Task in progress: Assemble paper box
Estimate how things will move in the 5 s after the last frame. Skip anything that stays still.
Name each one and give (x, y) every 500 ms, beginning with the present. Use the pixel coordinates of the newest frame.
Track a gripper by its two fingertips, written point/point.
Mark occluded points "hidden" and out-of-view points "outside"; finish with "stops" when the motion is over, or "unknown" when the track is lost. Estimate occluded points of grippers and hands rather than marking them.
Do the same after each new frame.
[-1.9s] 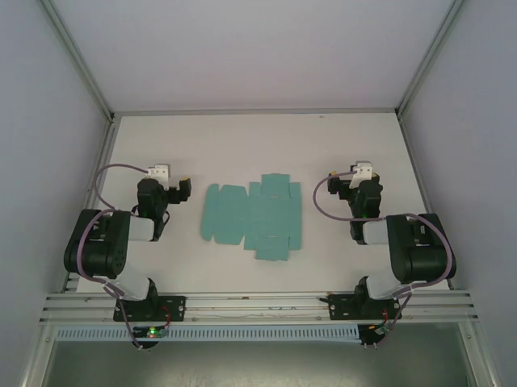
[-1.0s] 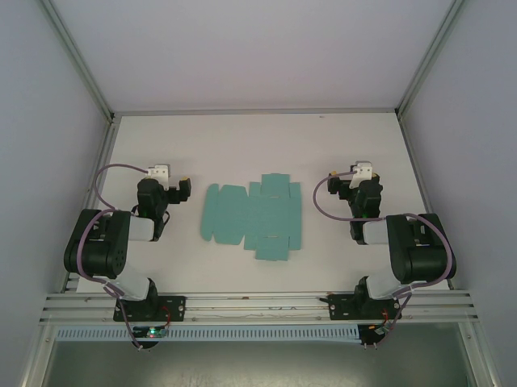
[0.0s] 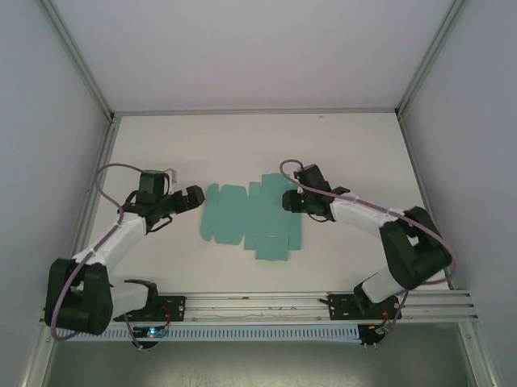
teal paper box: (254, 216) (254, 214) (251, 200) (248, 183) (246, 176) (245, 177) (243, 189) (241, 206) (240, 213) stops
robot's left gripper: (178, 201)/(201, 193) (202, 208)/(219, 201) (219, 194)/(220, 194) (210, 176)/(210, 176) (207, 175)/(207, 175) (206, 176)/(206, 176) (175, 203)/(198, 192) (195, 182)/(217, 171) (218, 165)/(232, 160) (226, 180)/(237, 176) (232, 175)/(240, 170)
robot's right gripper: (285, 201)/(294, 201) (282, 201)/(289, 202) (279, 196)/(293, 196) (292, 180)/(304, 177) (291, 190)/(295, 188) (294, 187)/(294, 187) (289, 199)/(289, 198) (273, 188)/(273, 187) (267, 181)/(267, 181) (267, 181)/(267, 180) (266, 185)/(266, 185)

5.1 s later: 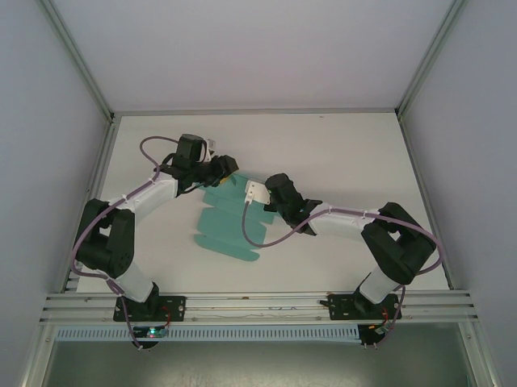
teal paper box: (238, 214) (237, 212) (239, 212) (239, 209) (240, 207) (242, 207) (243, 206) (245, 204) (249, 200) stops
robot's left gripper: (232, 173)/(240, 166) (236, 168)/(237, 167) (197, 180)/(221, 171) (180, 207)/(202, 198) (207, 198)/(221, 193) (223, 196)/(226, 195) (224, 197)/(230, 196) (228, 195)/(229, 195) (208, 196)/(229, 193) (164, 166)/(189, 156) (190, 154)/(208, 149)
robot's right gripper: (265, 185)/(265, 184) (265, 184)/(265, 184) (272, 179)/(272, 179) (272, 181)/(272, 180) (270, 183)/(270, 183) (270, 182)/(270, 182) (270, 181)/(271, 180) (272, 180)/(273, 180) (276, 178)/(276, 178) (271, 170)/(271, 170) (269, 171)/(269, 171)

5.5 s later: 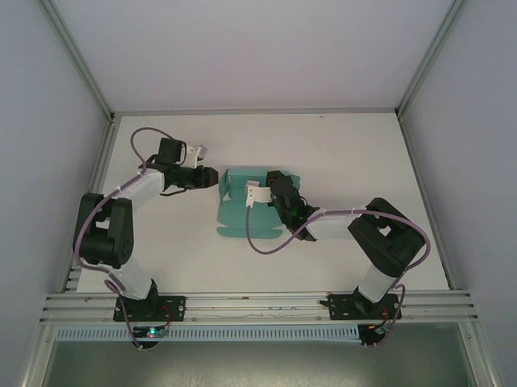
teal paper box: (254, 201) (253, 203) (252, 204) (251, 203) (250, 203) (248, 202) (246, 204) (243, 206) (245, 210) stops
robot's left gripper: (213, 179)/(221, 178) (221, 195)/(228, 197) (221, 190)/(233, 194) (229, 183)/(240, 187) (233, 180)/(234, 180) (225, 177)/(234, 178) (225, 181)/(231, 182) (231, 184)/(232, 184) (236, 186)/(237, 186) (234, 186)/(240, 188) (233, 184)/(235, 184)
robot's right gripper: (269, 173)/(269, 173) (269, 175)/(269, 175) (268, 180)/(269, 180) (269, 180)/(269, 180) (269, 180)/(269, 179) (267, 179)/(267, 179) (267, 180)/(267, 180) (263, 186)/(272, 168) (246, 163)/(263, 145) (245, 179)/(259, 162) (244, 177)/(259, 161)

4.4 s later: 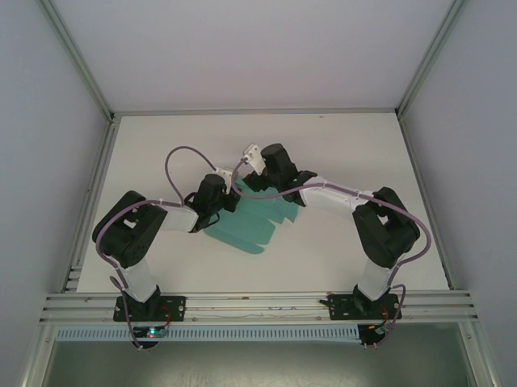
teal paper box: (247, 214) (246, 212) (248, 198) (249, 196) (243, 189) (243, 189) (239, 189) (234, 193) (233, 196) (232, 200) (231, 204)
robot's left gripper: (234, 186)/(239, 188) (234, 185)/(234, 185) (228, 175)/(230, 175) (232, 177)/(233, 177) (228, 167)/(230, 167) (228, 167)/(230, 166) (216, 173)/(233, 173) (215, 166)/(221, 166) (218, 170)/(219, 170) (215, 174)/(216, 174) (209, 185)/(211, 185)
robot's right gripper: (245, 176)/(260, 160) (243, 178)/(258, 162) (270, 166)/(293, 148) (277, 185)/(290, 174) (277, 177)/(278, 176) (278, 176)/(279, 175) (274, 178)/(275, 177) (272, 180)/(272, 179) (270, 174)/(289, 160) (268, 156)/(291, 144) (250, 171)/(273, 158)

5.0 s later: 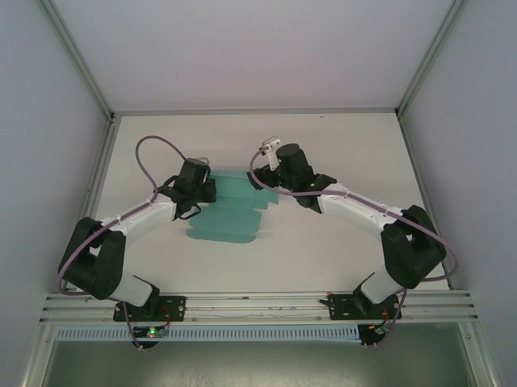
teal paper box: (231, 204) (233, 200) (234, 199) (233, 196) (233, 198) (234, 199) (235, 199) (236, 198) (237, 198) (239, 198) (241, 198)
robot's left gripper: (210, 185)/(211, 185) (211, 182)/(213, 182) (211, 187)/(213, 187) (210, 188)/(212, 188) (212, 192)/(214, 192) (212, 187)/(213, 187) (212, 186)/(214, 186) (215, 185)/(217, 185) (214, 186)/(215, 186) (218, 183)/(220, 183) (221, 181)/(222, 181)
robot's right gripper: (250, 171)/(273, 158) (260, 165)/(279, 142) (260, 171)/(263, 163) (251, 164)/(254, 160) (240, 177)/(245, 171) (261, 171)/(287, 153) (260, 175)/(286, 160) (253, 162)/(279, 152) (278, 161)/(307, 149) (283, 205)/(308, 191) (279, 196)/(303, 183)

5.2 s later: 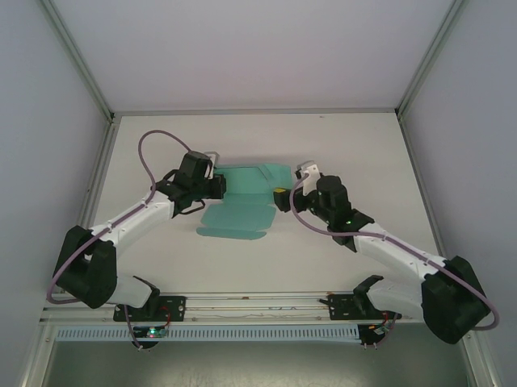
robot's left gripper: (223, 182)/(225, 182) (228, 182)/(230, 182) (233, 185)/(235, 185) (237, 182)/(239, 182) (229, 179)/(230, 179) (226, 179)/(227, 180) (226, 179)/(228, 179) (221, 179)/(223, 179) stops
robot's right gripper: (275, 190)/(299, 177) (270, 184)/(293, 173) (280, 191)/(283, 188) (275, 196)/(275, 196) (287, 195)/(304, 178) (288, 210)/(308, 195) (270, 197)/(290, 181) (263, 190)/(289, 177) (286, 183)/(313, 170) (285, 183)/(297, 176) (257, 186)/(265, 179)

